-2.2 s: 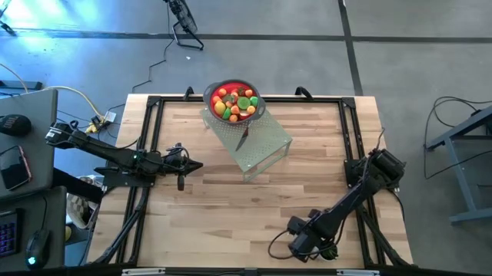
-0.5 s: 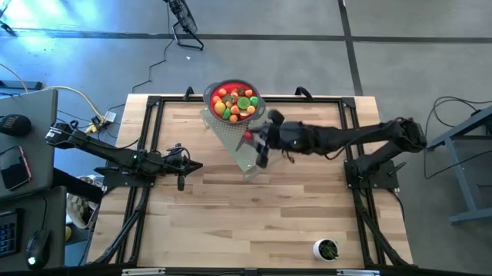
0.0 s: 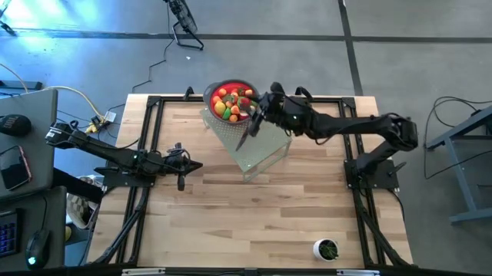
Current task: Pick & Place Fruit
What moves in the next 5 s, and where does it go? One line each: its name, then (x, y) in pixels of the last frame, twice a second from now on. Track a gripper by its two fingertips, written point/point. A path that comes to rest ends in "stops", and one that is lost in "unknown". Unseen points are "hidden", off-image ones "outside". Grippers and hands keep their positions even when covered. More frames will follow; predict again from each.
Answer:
red toy strawberry: (244, 102) (245, 86) (241, 97) (242, 98) (242, 100) stops
robot's right gripper: (240, 105)/(245, 98) (240, 89)/(244, 82) (238, 98)/(240, 92) (237, 101)/(239, 94) (237, 100)/(240, 93) (235, 104)/(239, 94) (235, 105)/(239, 94) (236, 106)/(241, 93) (267, 119)/(270, 108) (292, 141)/(294, 134) (289, 140)/(289, 140)

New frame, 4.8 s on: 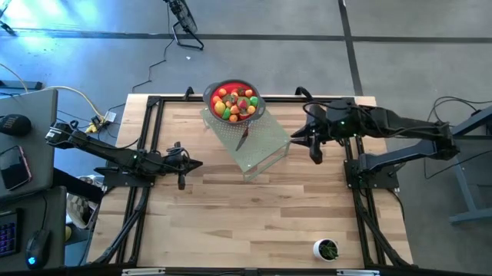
robot's left gripper: (203, 164)/(203, 164) (203, 163)/(203, 163) (200, 157)/(200, 157) (193, 155)/(193, 155) (189, 154)/(189, 154) (190, 168)/(190, 168) (192, 171)/(192, 171) (191, 176)/(191, 176) stops
robot's right gripper: (291, 141)/(292, 137) (281, 142)/(281, 142) (279, 150)/(279, 150) (294, 148)/(294, 148) (304, 144)/(304, 144) (305, 144)/(305, 144) (306, 141)/(306, 141) (308, 134)/(308, 134) (306, 139)/(306, 138) (318, 139)/(318, 139) (330, 138)/(330, 138)

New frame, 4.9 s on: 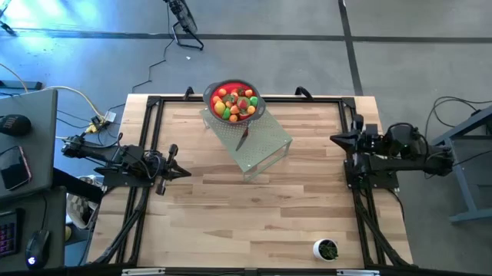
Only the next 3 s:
robot's right gripper: (329, 138)/(329, 138) (336, 137)/(336, 137) (319, 147)/(319, 147) (311, 152)/(311, 152) (309, 161)/(309, 161) stops

